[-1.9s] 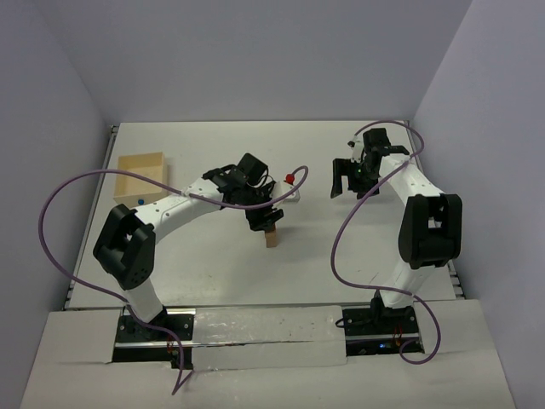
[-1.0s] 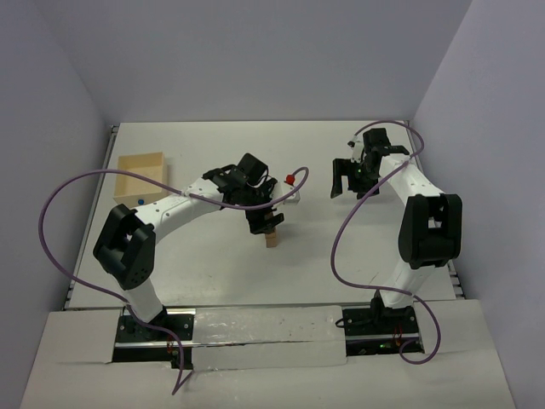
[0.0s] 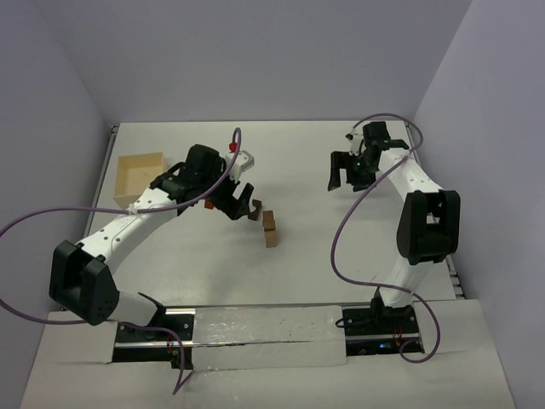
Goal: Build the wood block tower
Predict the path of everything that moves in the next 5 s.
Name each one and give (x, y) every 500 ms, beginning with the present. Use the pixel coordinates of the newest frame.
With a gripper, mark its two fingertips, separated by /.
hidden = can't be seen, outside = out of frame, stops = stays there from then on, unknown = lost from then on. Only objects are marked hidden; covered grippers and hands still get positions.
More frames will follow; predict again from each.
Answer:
dark brown arch block: (255, 210) (255, 210) hidden hidden (255, 210) (255, 210) (255, 210) (255, 210) (255, 210) (251, 214) (246, 181)
left gripper: (245, 214)/(252, 187) (252, 219)/(258, 187) (256, 221)/(261, 188) (260, 223)/(263, 190) (254, 221)/(257, 188) (245, 218)/(247, 186) (244, 220)/(246, 189) (250, 221)/(255, 195) (253, 220)/(257, 199) (250, 223)/(254, 204) (245, 192)/(244, 172)
right gripper: (329, 190)/(354, 191) (313, 198)/(338, 195) (312, 201)/(338, 199) (312, 205)/(337, 202) (313, 206)/(338, 204) (314, 206)/(339, 203) (318, 205)/(344, 202) (321, 206)/(346, 204) (321, 204)/(347, 201) (322, 195)/(347, 189) (307, 175)/(328, 154)

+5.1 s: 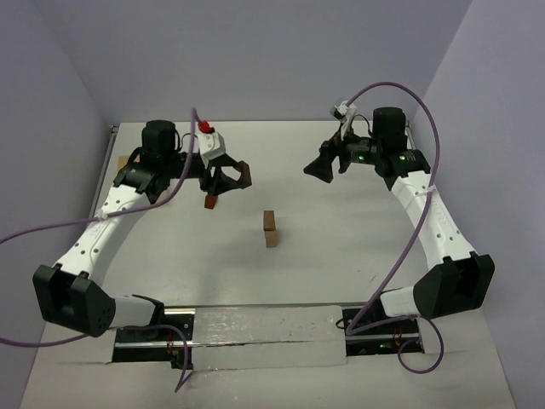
dark brown arch block: (244, 175) (260, 179) (264, 181) (267, 182) (269, 183) (277, 182) (284, 195) (274, 210) (273, 212) stops
left gripper: (244, 186)/(242, 165) (261, 191)/(256, 167) (264, 195)/(259, 168) (266, 196)/(263, 170) (268, 197)/(265, 171) (260, 204)/(255, 170) (203, 180)/(185, 151) (188, 189)/(167, 156) (188, 189)/(165, 154) stops
right gripper: (304, 170)/(324, 147) (269, 191)/(272, 159) (268, 196)/(269, 164) (270, 198)/(271, 165) (270, 196)/(271, 169) (278, 193)/(279, 170) (284, 203)/(280, 181) (275, 218)/(267, 199) (274, 220)/(265, 202) (273, 221)/(263, 204) (272, 221)/(262, 204)

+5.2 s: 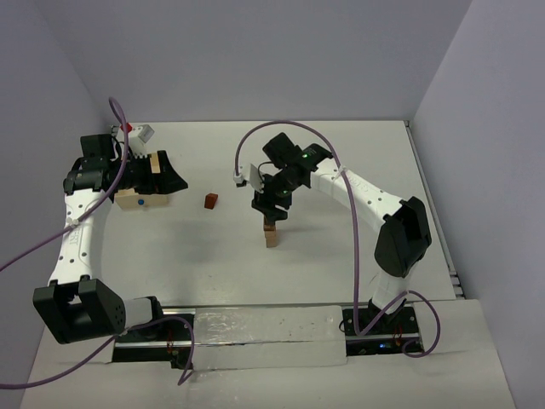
left gripper: (187, 187)/(163, 151) (187, 187)/(163, 151) (187, 187)/(163, 151) (187, 187)/(163, 151) (188, 187)/(163, 151) (188, 187)/(163, 151) (188, 187)/(163, 151) (192, 191)/(174, 156) (203, 194)/(196, 161) (207, 196)/(215, 174) (203, 199)/(221, 194)
right gripper: (272, 222)/(261, 204) (272, 222)/(261, 205) (272, 223)/(261, 206) (272, 223)/(261, 206) (272, 225)/(262, 208) (273, 225)/(262, 207) (273, 226)/(262, 206) (272, 225)/(262, 201) (272, 213)/(263, 186) (279, 199)/(269, 173) (287, 195)/(276, 169)

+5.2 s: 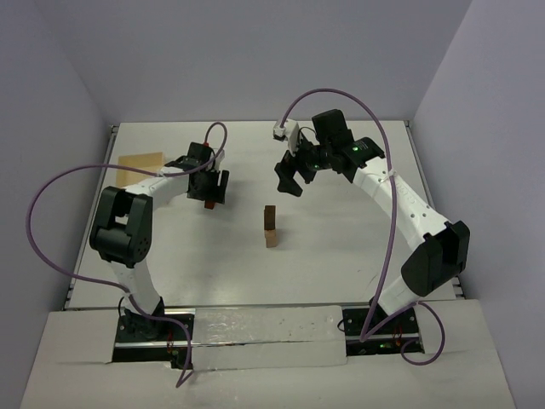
reddish wood wedge block: (211, 201) (211, 201) (209, 191) (217, 192) (234, 206) (247, 214) (256, 215) (264, 216) (268, 215) stops
left gripper: (201, 200)/(224, 202) (205, 201)/(218, 202) (204, 192)/(214, 190) (211, 193)/(221, 191) (228, 207)/(239, 206) (241, 215)/(253, 215) (250, 217)/(262, 217) (258, 217)/(270, 217) (262, 217)/(275, 217) (264, 217)/(277, 217) (260, 217)/(282, 219)
right gripper: (290, 193)/(279, 167) (290, 193)/(279, 167) (293, 195)/(281, 169) (303, 196)/(292, 169) (319, 195)/(310, 166) (329, 195)/(321, 164) (330, 196)/(322, 165) (332, 198)/(325, 167) stops

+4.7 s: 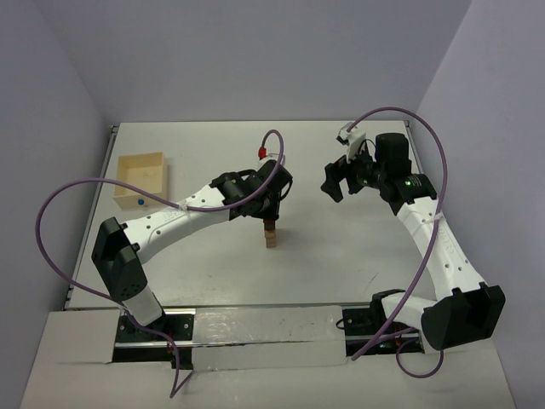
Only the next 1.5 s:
left gripper: (264, 217)/(277, 217) (257, 216)/(286, 221) (228, 153)/(216, 113) (198, 171)/(194, 132)
right gripper: (333, 200)/(326, 168) (333, 200)/(326, 168) (330, 199)/(324, 168) (323, 174)/(338, 163)

